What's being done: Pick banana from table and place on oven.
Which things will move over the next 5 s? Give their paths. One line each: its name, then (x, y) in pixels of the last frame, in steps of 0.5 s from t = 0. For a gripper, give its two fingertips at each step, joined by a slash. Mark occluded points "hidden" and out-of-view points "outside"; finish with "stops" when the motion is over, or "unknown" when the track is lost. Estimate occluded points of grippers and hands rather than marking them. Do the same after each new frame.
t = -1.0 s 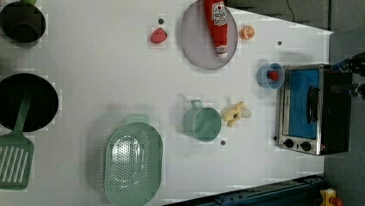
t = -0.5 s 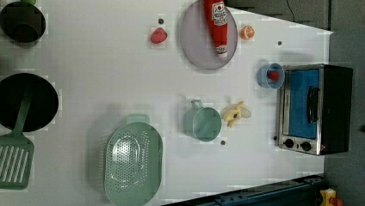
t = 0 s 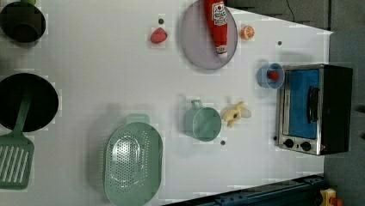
peeled toy banana: (236, 114) (236, 114) (236, 114) (236, 114) (235, 115) (239, 114) (289, 100) (340, 97) (349, 108) (345, 119) (345, 120)
black two-finger gripper: (355, 109)/(363, 130) (265, 101)/(279, 121) (248, 103)/(260, 121) (241, 99)/(252, 116) (236, 108)/(242, 118) (242, 108)/(247, 117) (295, 93)/(301, 102) outside (352, 105)/(358, 115) (349, 112)/(354, 121) (348, 112)/(354, 121)

